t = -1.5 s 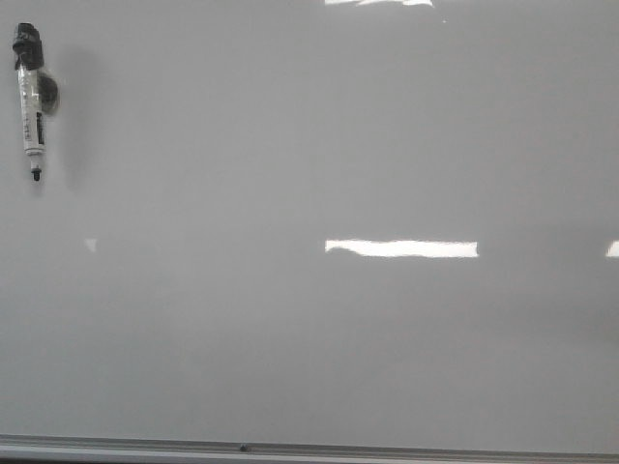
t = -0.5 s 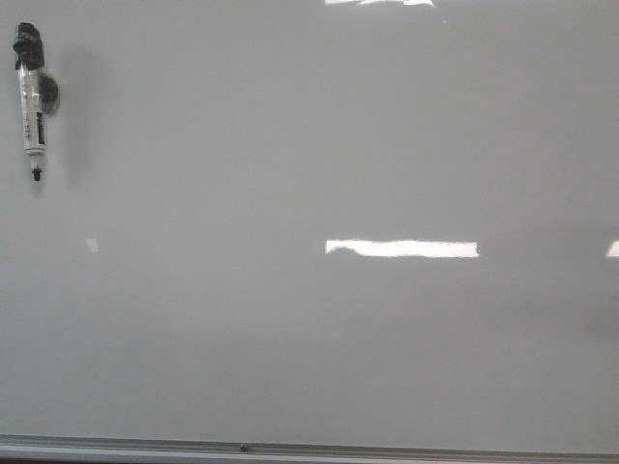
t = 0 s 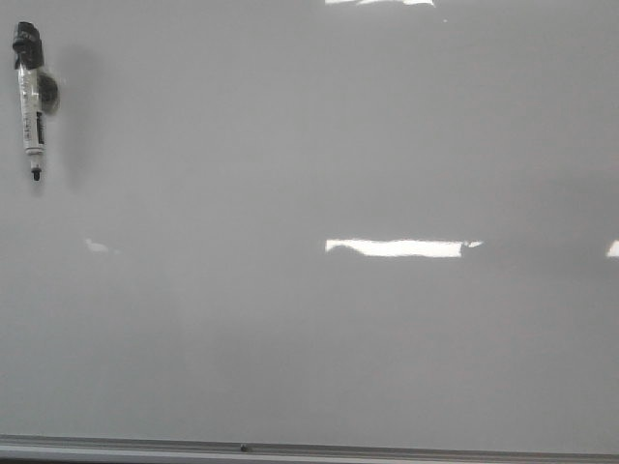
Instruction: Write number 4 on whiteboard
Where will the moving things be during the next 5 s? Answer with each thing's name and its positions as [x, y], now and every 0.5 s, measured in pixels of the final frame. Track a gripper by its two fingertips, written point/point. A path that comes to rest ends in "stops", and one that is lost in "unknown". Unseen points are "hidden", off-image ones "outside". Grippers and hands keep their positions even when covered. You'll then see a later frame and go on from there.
black whiteboard marker with taped magnet: [32, 100] [32, 100] [32, 100] [32, 100] [32, 100] [32, 100] [32, 100] [32, 100] [32, 100] [60, 79] [89, 58]
left gripper: outside outside outside outside outside outside [45, 87]/[0, 95] [77, 130]/[0, 133] [66, 142]/[21, 147] [74, 124]/[40, 123] [83, 105]/[59, 98]

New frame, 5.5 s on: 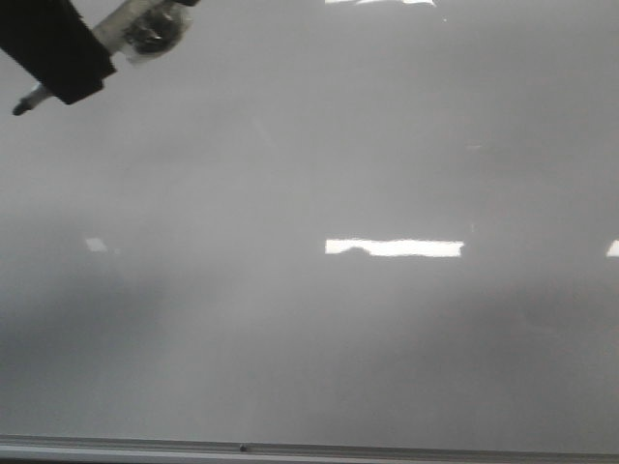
black whiteboard marker with taped magnet: [118, 37] [249, 83] [273, 95] [276, 94] [278, 95] [281, 95] [402, 41] [573, 57] [559, 44] [496, 19] [465, 46]
left gripper: [91, 87]/[77, 73] [198, 152]/[182, 135] [221, 166]/[203, 148] [225, 165]/[206, 147] [226, 166]/[208, 148] [225, 166]/[208, 148] [85, 46]/[43, 38] outside outside outside outside
right gripper: outside [510, 59]/[476, 14] [377, 91]/[341, 39] [350, 96]/[330, 52] [353, 89]/[332, 50] [357, 82]/[335, 48] [488, 18]/[466, 8] outside outside [527, 23]/[520, 6] [496, 54]/[492, 35]

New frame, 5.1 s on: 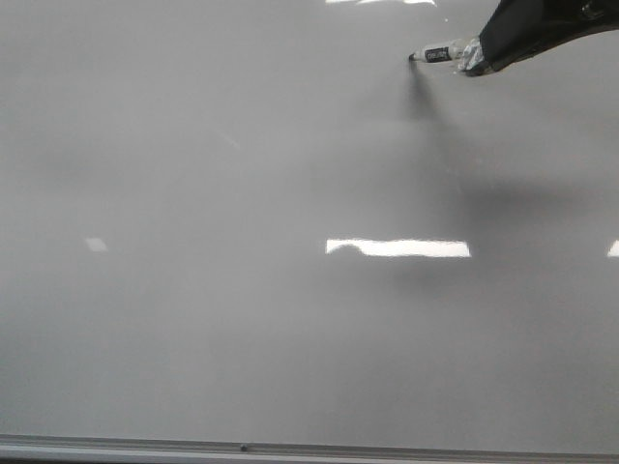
black whiteboard marker with taped magnet: [460, 52] [446, 98] [500, 100] [503, 78] [488, 96] [484, 127] [476, 85] [494, 99] [498, 102] [460, 111] hidden
left gripper: outside outside outside outside outside outside outside [395, 155]/[337, 133] [441, 201]/[390, 175] [400, 188]/[361, 161] outside
right gripper: [489, 60]/[486, 41] [478, 109]/[472, 87] [537, 109]/[530, 86] [541, 87]/[533, 64] [526, 111]/[518, 88] [534, 150]/[522, 123] [553, 106]/[533, 68] [608, 110]/[580, 53] [617, 111]/[590, 50] [617, 111]/[602, 45] outside

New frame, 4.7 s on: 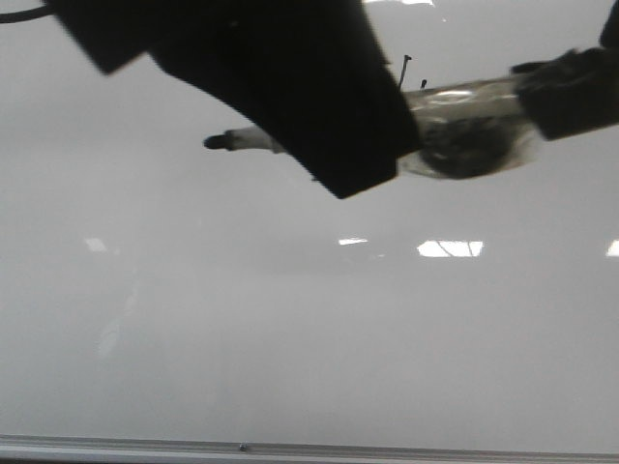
black whiteboard marker with taped magnet: [433, 117] hidden hidden hidden [17, 101] stops

